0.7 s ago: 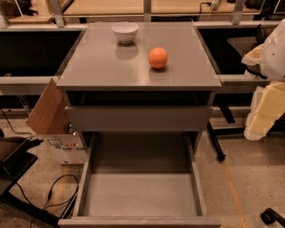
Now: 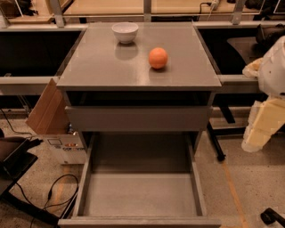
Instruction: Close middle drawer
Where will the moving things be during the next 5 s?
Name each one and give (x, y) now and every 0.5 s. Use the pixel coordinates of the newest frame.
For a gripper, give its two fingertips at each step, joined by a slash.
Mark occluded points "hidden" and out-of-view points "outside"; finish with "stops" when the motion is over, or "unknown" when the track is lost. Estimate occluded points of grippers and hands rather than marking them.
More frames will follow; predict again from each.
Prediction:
grey drawer: (140, 180) (140, 180) (140, 180) (140, 180) (140, 180) (140, 180) (140, 180) (140, 180) (140, 180) (140, 177) (140, 165)
robot gripper: (243, 73)/(245, 69) (239, 121)/(241, 117) (235, 169)/(237, 164) (232, 201)/(234, 196) outside outside outside outside outside outside (142, 219)/(143, 216)

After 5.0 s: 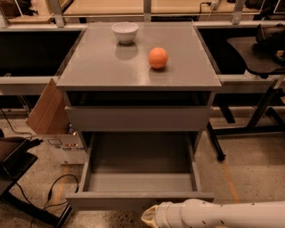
grey drawer: (140, 165) (140, 159) (140, 153) (140, 145) (140, 135) (140, 135) stops
robot gripper: (142, 219)/(143, 216) (141, 214)/(143, 211) (141, 208)/(142, 206) (141, 189)/(142, 187) (140, 174)/(141, 172) (143, 169)/(144, 167) (146, 158)/(147, 156) (147, 164)/(149, 162) (155, 173)/(156, 170) (166, 177)/(167, 175) (187, 181)/(188, 179)

